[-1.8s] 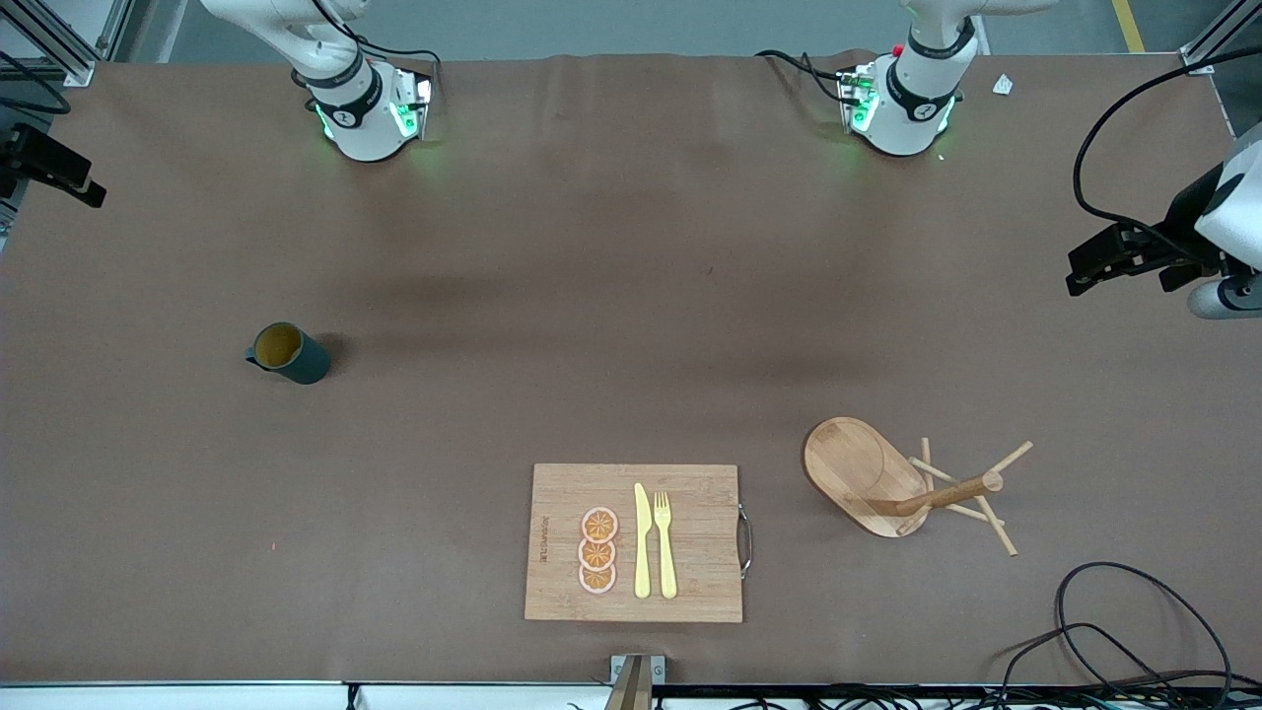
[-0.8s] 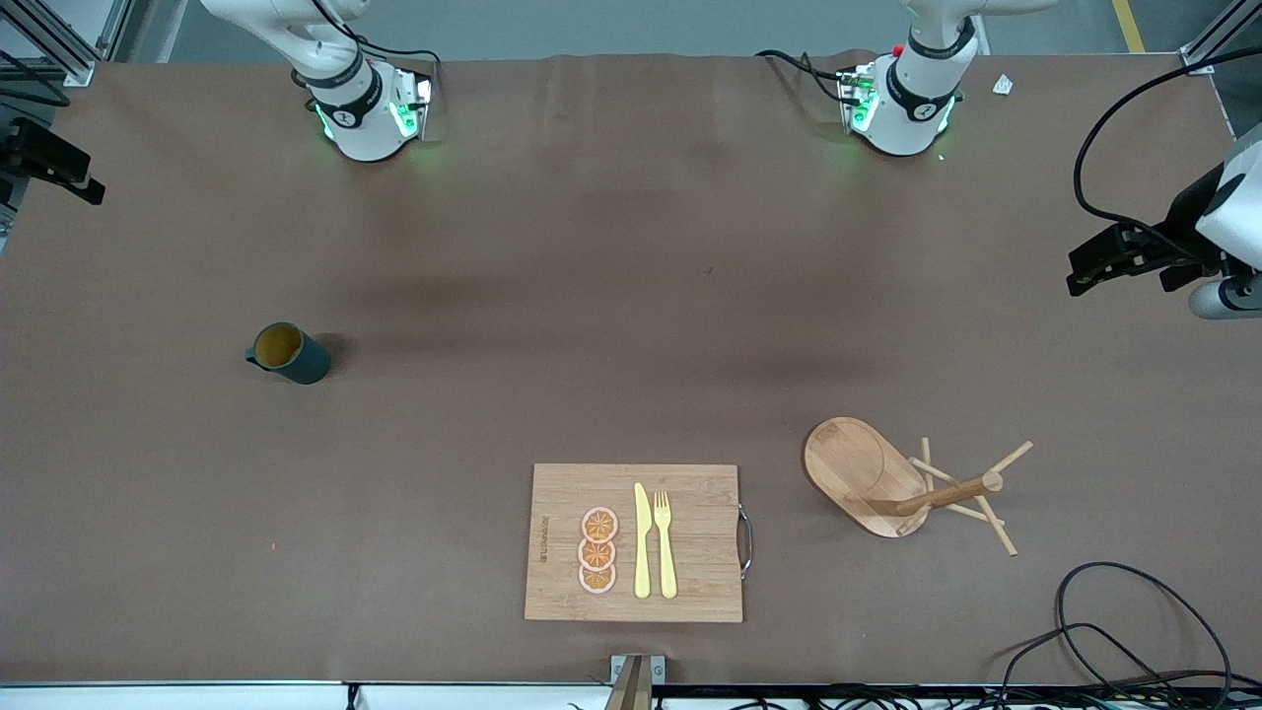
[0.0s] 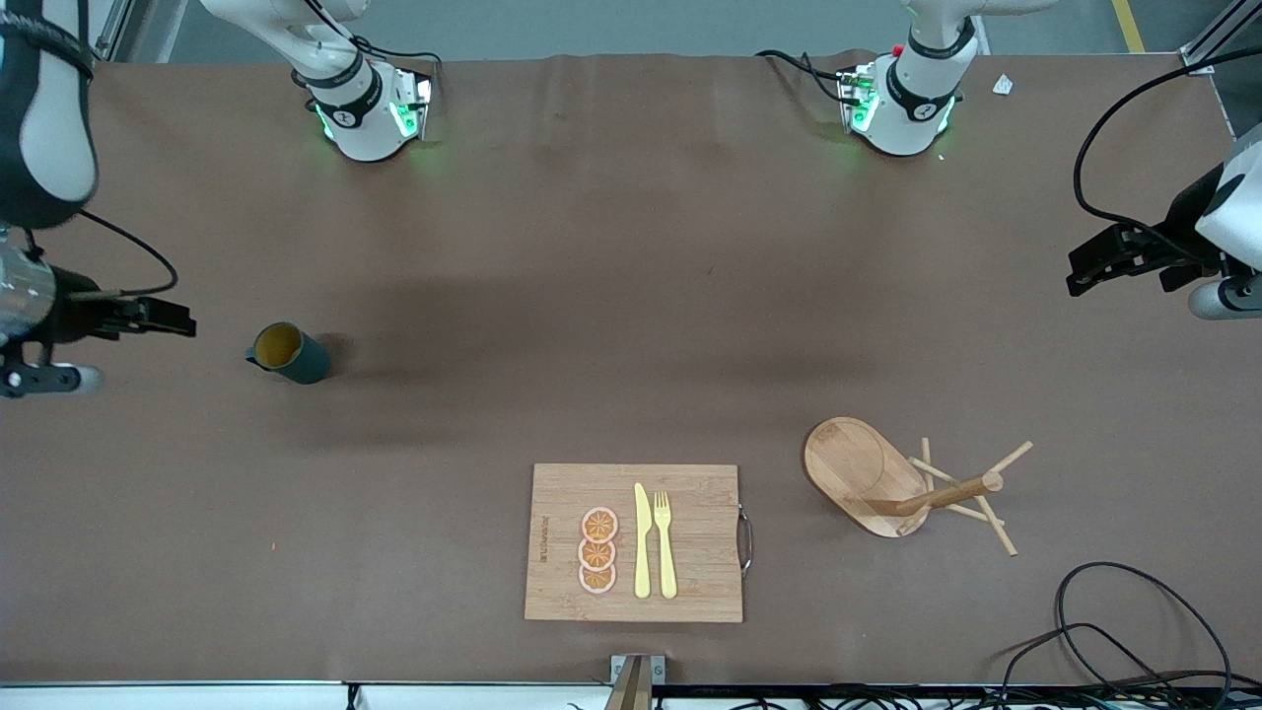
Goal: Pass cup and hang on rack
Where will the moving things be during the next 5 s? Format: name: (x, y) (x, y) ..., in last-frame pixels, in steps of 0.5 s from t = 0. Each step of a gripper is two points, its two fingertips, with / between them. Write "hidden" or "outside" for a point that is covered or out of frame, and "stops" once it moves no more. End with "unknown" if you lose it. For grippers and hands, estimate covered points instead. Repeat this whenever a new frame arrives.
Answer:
dark teal mug: (290, 353) (290, 353) (290, 353) (293, 353) (316, 348) (412, 335) (522, 326) (606, 338) (641, 335) (660, 329) (665, 327)
robot's left gripper: (1073, 289)/(1159, 285) (1073, 289)/(1159, 285) (1073, 289)/(1159, 285) (1073, 289)/(1159, 285) (1073, 289)/(1159, 285) (1073, 289)/(1159, 285) (1074, 289)/(1160, 285) (1078, 304)/(1161, 303) (1045, 305)/(1125, 296) (966, 294)/(1032, 258) (868, 263)/(925, 215)
robot's right gripper: (119, 332)/(190, 329) (196, 371)/(252, 350) (221, 381)/(265, 349) (250, 377)/(271, 359) (283, 361)/(285, 360) (374, 344)/(376, 343) (497, 328)/(500, 327) (580, 344)/(582, 343) (617, 340)/(619, 339) (633, 332)/(635, 332) (629, 335)/(654, 330)

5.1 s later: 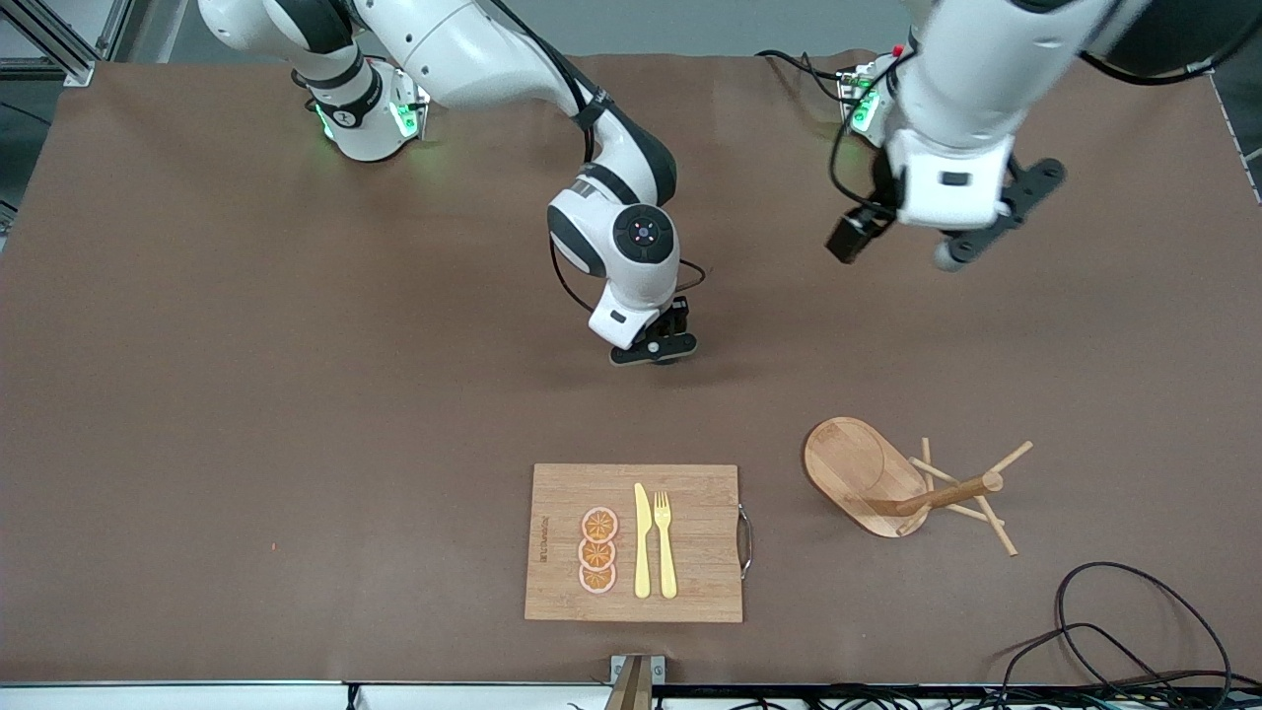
dark teal mug: (665, 327) (661, 331) (661, 331) (661, 331) (661, 331) (661, 331) (659, 333) (658, 334) (657, 335) (679, 347) (703, 369)
robot's left gripper: (847, 256)/(904, 208) (779, 239)/(834, 189) (720, 242)/(766, 190) (640, 284)/(678, 240) (621, 309)/(653, 271) (620, 333)/(650, 297) (623, 338)/(651, 303) (631, 340)/(651, 315) (633, 336)/(640, 328) (628, 340)/(634, 330) (657, 345)/(664, 332)
robot's right gripper: (626, 335)/(657, 329) (576, 333)/(632, 323) (374, 364)/(438, 365) (246, 347)/(315, 346) (166, 300)/(236, 304) (84, 284)/(159, 293) (83, 268)/(161, 275) (87, 250)/(165, 257) (69, 207)/(149, 213) (66, 198)/(146, 203) (45, 195)/(125, 200)

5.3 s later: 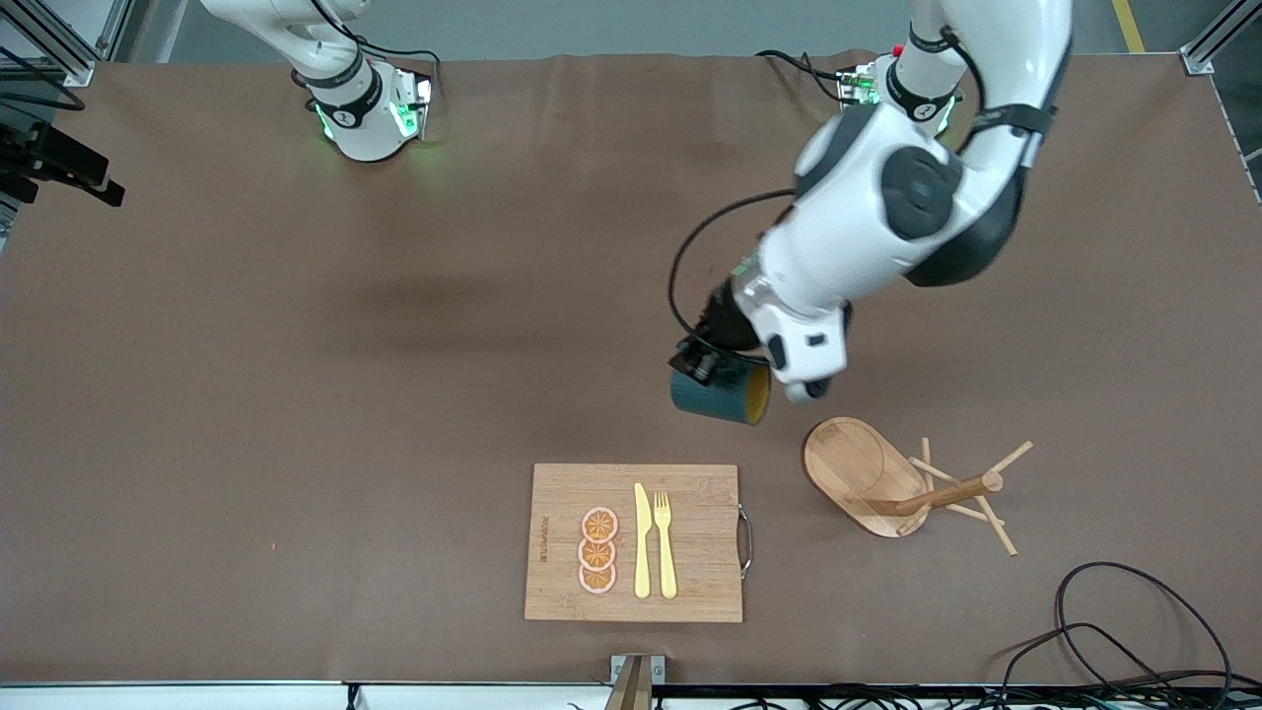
dark teal mug: (720, 389) (820, 418) (890, 436) (918, 444) (918, 461) (911, 469) stops
robot's left gripper: (676, 366)/(682, 353) (794, 406)/(798, 393) (888, 404)/(890, 393) (905, 411)/(906, 401) (917, 421)/(917, 412) (928, 438)/(923, 409) (955, 398)/(975, 366) (997, 309)/(1063, 301) (1014, 282)/(1088, 278) (1042, 295)/(1118, 291) (1048, 292)/(1129, 287)

